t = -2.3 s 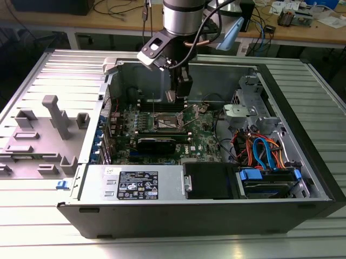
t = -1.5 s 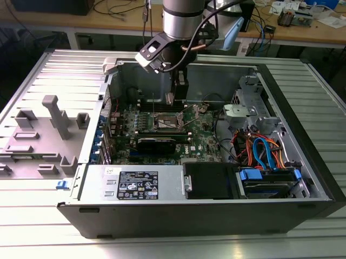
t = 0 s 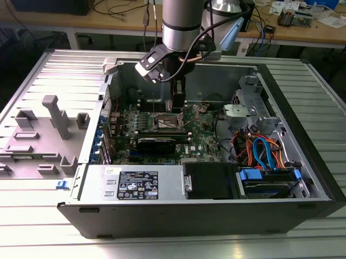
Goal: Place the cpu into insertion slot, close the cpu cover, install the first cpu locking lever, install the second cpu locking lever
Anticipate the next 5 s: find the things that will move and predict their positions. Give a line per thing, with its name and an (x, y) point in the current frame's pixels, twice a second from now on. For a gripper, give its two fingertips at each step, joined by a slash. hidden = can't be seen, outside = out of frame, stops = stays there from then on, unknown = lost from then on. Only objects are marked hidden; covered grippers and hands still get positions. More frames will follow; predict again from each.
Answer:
square CPU chip: (172, 107) (172, 108) (172, 108) (172, 109) (171, 110) (171, 111) (170, 113) (169, 115) stops
gripper: (176, 111)/(175, 100) (176, 112)/(175, 101) (176, 112)/(175, 101) (175, 113)/(174, 102) (175, 114)/(173, 103) (173, 115)/(172, 104) (172, 117)/(171, 106) (171, 119)/(170, 108) stops

